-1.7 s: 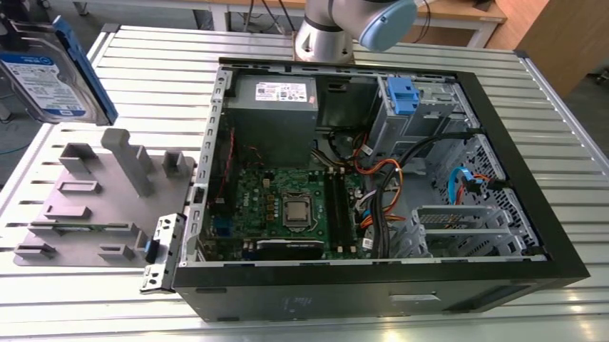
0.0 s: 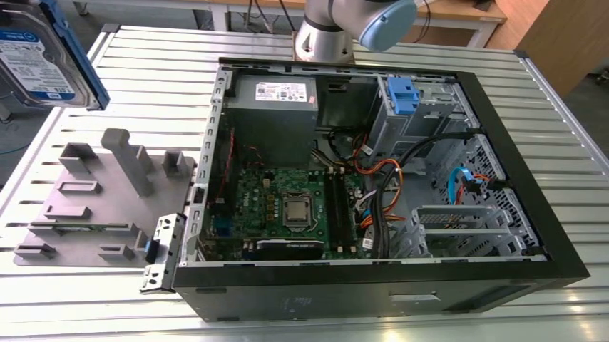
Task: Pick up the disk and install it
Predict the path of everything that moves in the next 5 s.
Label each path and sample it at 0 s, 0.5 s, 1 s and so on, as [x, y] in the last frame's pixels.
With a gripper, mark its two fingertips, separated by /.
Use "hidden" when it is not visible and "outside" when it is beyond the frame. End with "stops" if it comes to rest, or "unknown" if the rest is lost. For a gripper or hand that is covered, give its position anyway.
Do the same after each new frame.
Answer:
hard disk in blue caddy: [40, 55] [35, 48] [30, 41] [26, 34] [21, 28] [19, 26] [18, 23] [18, 22] [20, 22] [24, 22] [29, 22]
gripper: [20, 13]/[8, 26] [16, 7]/[4, 20] outside outside outside outside outside outside outside outside outside

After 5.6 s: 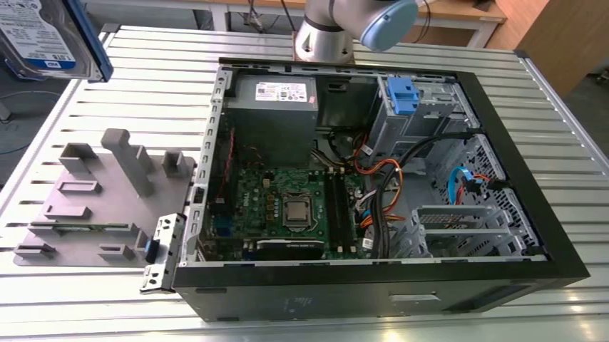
hard disk in blue caddy: [36, 23] [43, 23] [50, 23] [58, 23] [65, 24] [72, 24] [80, 24] [87, 24] [95, 24] [103, 24] [111, 25]

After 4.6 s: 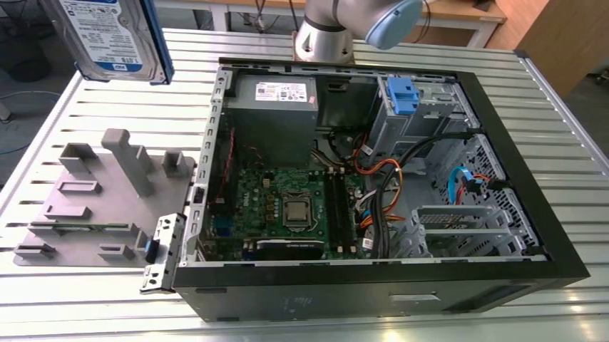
hard disk in blue caddy: [105, 25] [113, 25] [120, 25] [126, 25] [132, 25] [138, 25] [144, 25] [151, 26] [159, 26] [165, 26] [172, 26]

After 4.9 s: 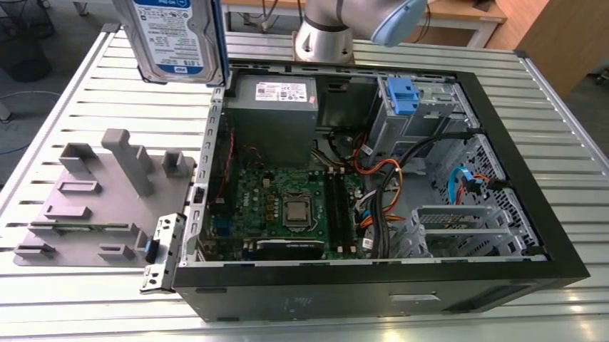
hard disk in blue caddy: [170, 26] [179, 26] [188, 27] [198, 27] [207, 27] [216, 27] [224, 27] [231, 28] [237, 28] [243, 28] [249, 28]

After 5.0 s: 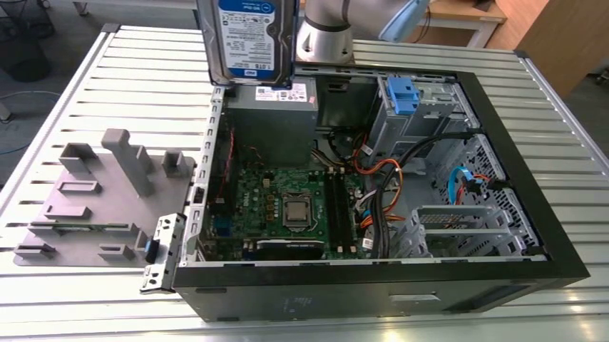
hard disk in blue caddy: [249, 28] [253, 28] [258, 28] [263, 28] [273, 28] [284, 28] [294, 29] [304, 29] [313, 30] [320, 30] [327, 30]

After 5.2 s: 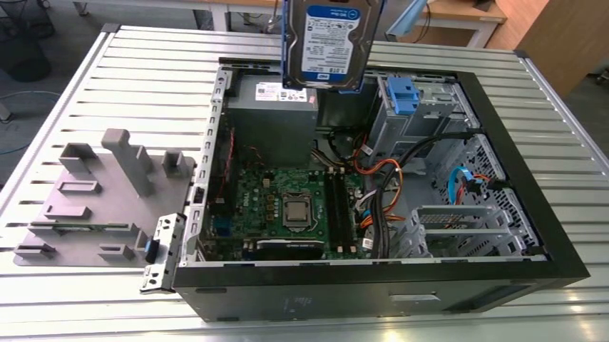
hard disk in blue caddy: [329, 30] [330, 30] [332, 31] [333, 34] [334, 38] [335, 44] [335, 49] [336, 54] [337, 60] [339, 69] [340, 78]
gripper: outside/[339, 0] outside/[340, 0] outside/[340, 0] outside/[340, 3] outside/[341, 6] outside/[342, 11] [342, 3]/[344, 16] [343, 9]/[345, 22] [345, 15]/[347, 29] [347, 22]/[349, 36] [349, 29]/[351, 45]

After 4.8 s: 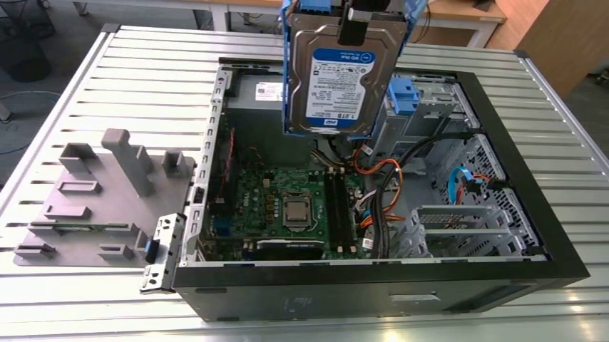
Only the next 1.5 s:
hard disk in blue caddy: [340, 74] [341, 84] [343, 94] [344, 100]
gripper: [348, 26]/[350, 41] [350, 35]/[352, 50] [352, 44]/[355, 61] [354, 53]/[357, 71]

